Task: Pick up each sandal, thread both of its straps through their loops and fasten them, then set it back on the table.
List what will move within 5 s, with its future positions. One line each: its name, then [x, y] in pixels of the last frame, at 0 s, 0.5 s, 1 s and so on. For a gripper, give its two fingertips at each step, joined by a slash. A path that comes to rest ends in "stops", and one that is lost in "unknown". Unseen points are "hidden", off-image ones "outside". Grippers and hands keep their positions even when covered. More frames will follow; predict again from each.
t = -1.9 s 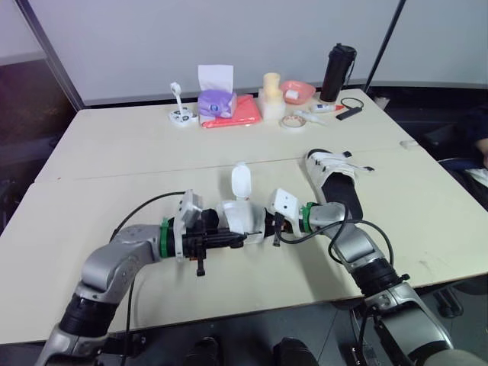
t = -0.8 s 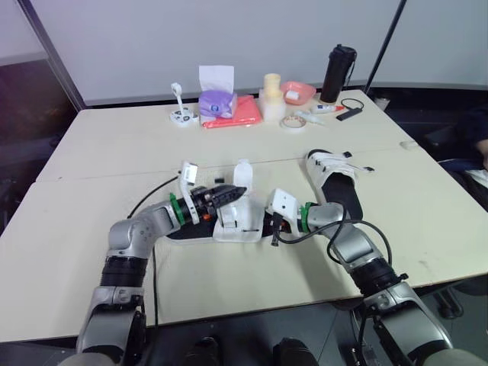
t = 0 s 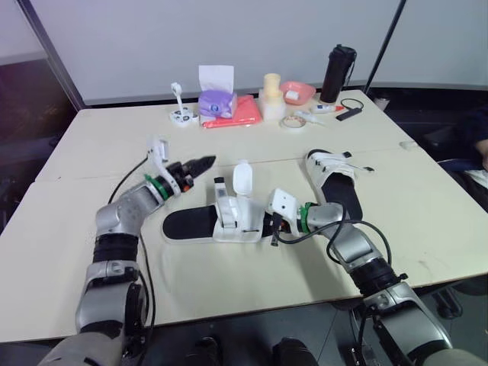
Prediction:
left gripper: [216, 156]/[213, 162] [237, 187]/[234, 191] [232, 175]/[230, 178] [241, 170]/[239, 173] [233, 172]/[231, 175] [241, 170]/[239, 173] [246, 178]/[244, 181] [244, 172]/[242, 175] [243, 167]/[241, 170] [242, 178]/[240, 181] [241, 186]/[238, 189]

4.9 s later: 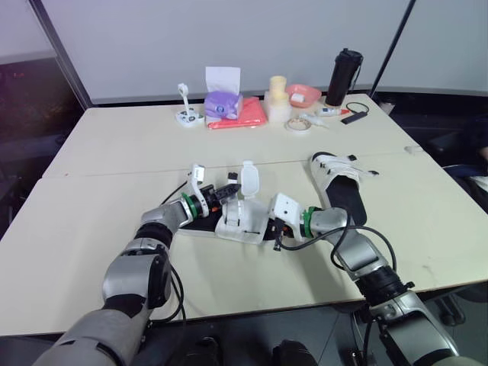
white sandal with black insole: [230, 218] [230, 218] [227, 219] [226, 219] [225, 222] [224, 224] stops
left gripper: [241, 185]/[239, 188] [240, 187]/[237, 190] [240, 186]/[238, 190] [213, 179]/[228, 190] [210, 196]/[218, 215] [216, 211]/[214, 236] [227, 200]/[229, 218] [239, 190]/[243, 201] [248, 175]/[252, 182] [256, 158]/[256, 162] [258, 147]/[255, 150]

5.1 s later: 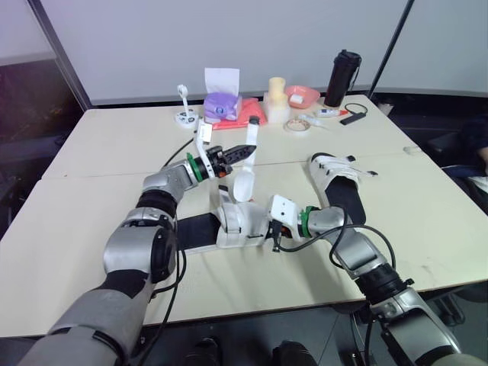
left gripper: [256, 146]/[254, 149] [262, 193]/[263, 196] [262, 225]/[261, 241] [253, 241]/[251, 277] [245, 255]/[247, 286] [252, 250]/[256, 269] [260, 244]/[265, 251] [260, 225]/[262, 228] [259, 208]/[257, 211] [256, 214]/[255, 216] [256, 213]/[256, 216]

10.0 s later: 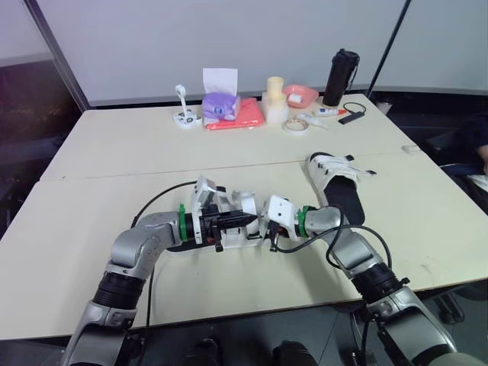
left gripper: [257, 216]/[257, 218] [255, 217]/[255, 220] [255, 220]/[255, 222] [258, 224]/[258, 226] [259, 225]/[258, 227] [263, 238]/[262, 241] [262, 234]/[262, 242] [252, 232]/[254, 260] [252, 242]/[255, 278] stops

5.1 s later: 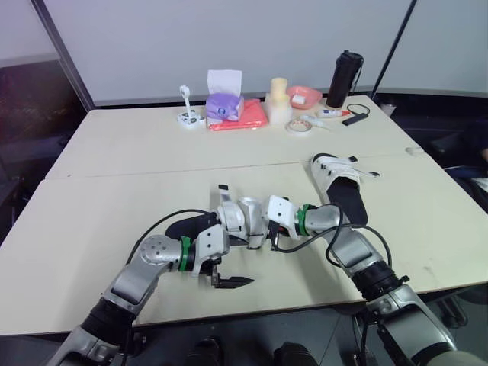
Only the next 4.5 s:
left gripper: [249, 243]/[255, 280] [250, 242]/[260, 276] [251, 240]/[266, 272] [254, 244]/[266, 262] [260, 256]/[263, 260] [259, 273]/[261, 276] [257, 246]/[258, 249] [257, 208]/[255, 211] [256, 196]/[258, 199] [249, 190]/[261, 195]

